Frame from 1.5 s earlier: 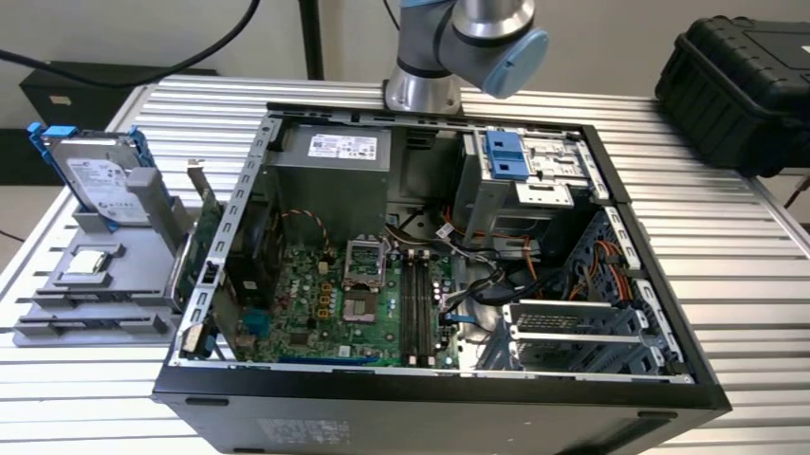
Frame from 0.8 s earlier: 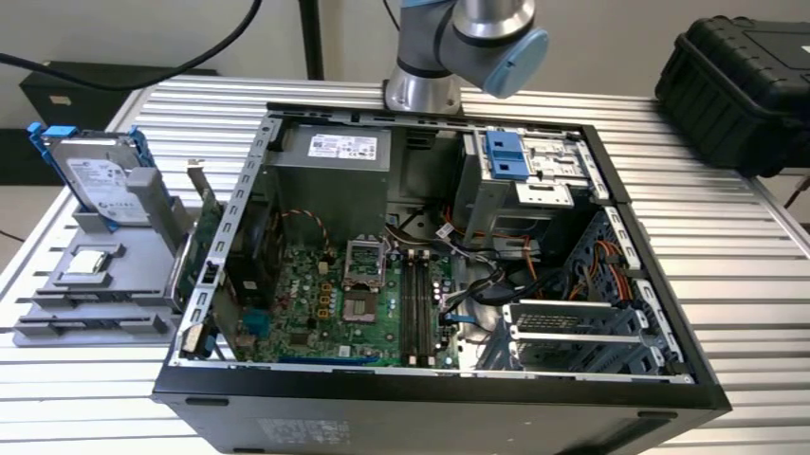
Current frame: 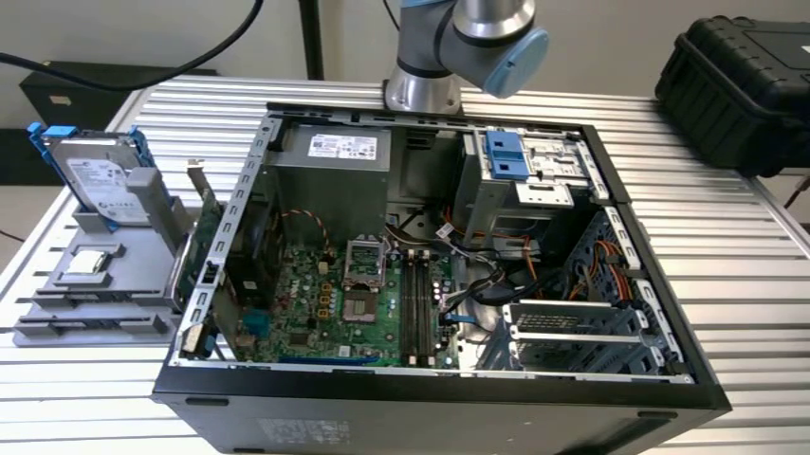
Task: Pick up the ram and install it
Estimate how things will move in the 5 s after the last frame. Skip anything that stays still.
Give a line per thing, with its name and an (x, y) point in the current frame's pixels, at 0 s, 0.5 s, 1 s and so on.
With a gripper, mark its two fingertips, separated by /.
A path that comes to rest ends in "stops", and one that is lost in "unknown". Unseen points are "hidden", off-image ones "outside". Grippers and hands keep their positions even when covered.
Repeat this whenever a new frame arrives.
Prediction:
gripper: outside outside (21, 183)/outside stops

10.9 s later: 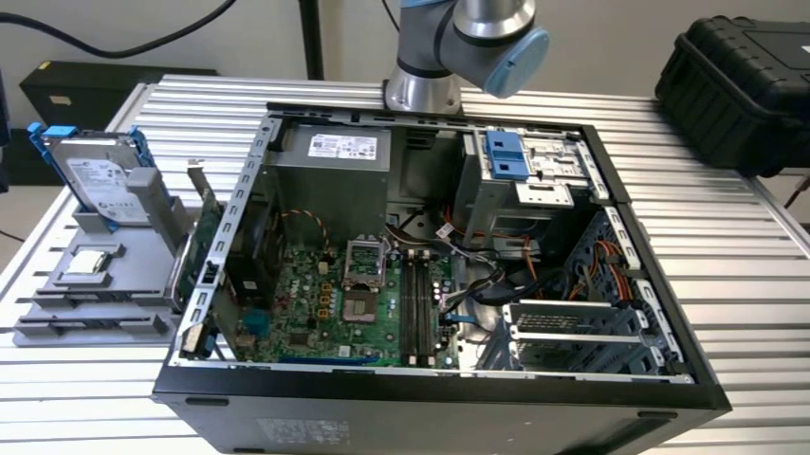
gripper: (20, 168)/outside (20, 168)/outside (19, 167)/outside (18, 165)/outside (17, 164)/outside (16, 163)/outside (14, 162)/outside (12, 160)/outside stops

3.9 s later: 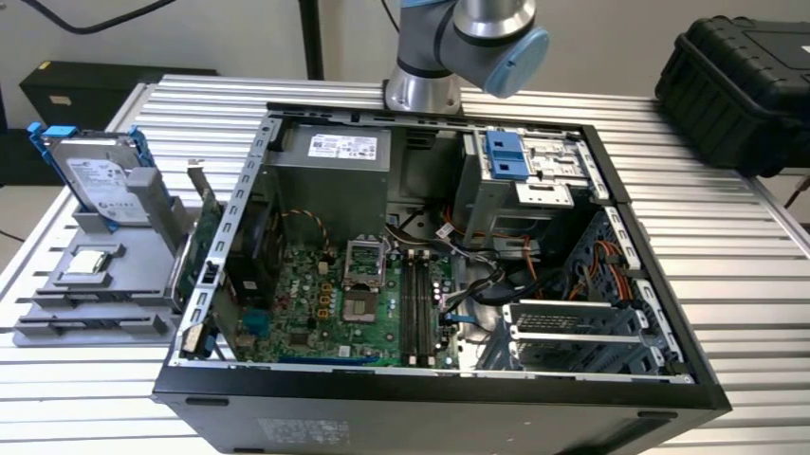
gripper: (10, 160)/outside (8, 159)/outside (7, 158)/outside (5, 157)/outside (3, 157)/outside (1, 156)/outside outside stops

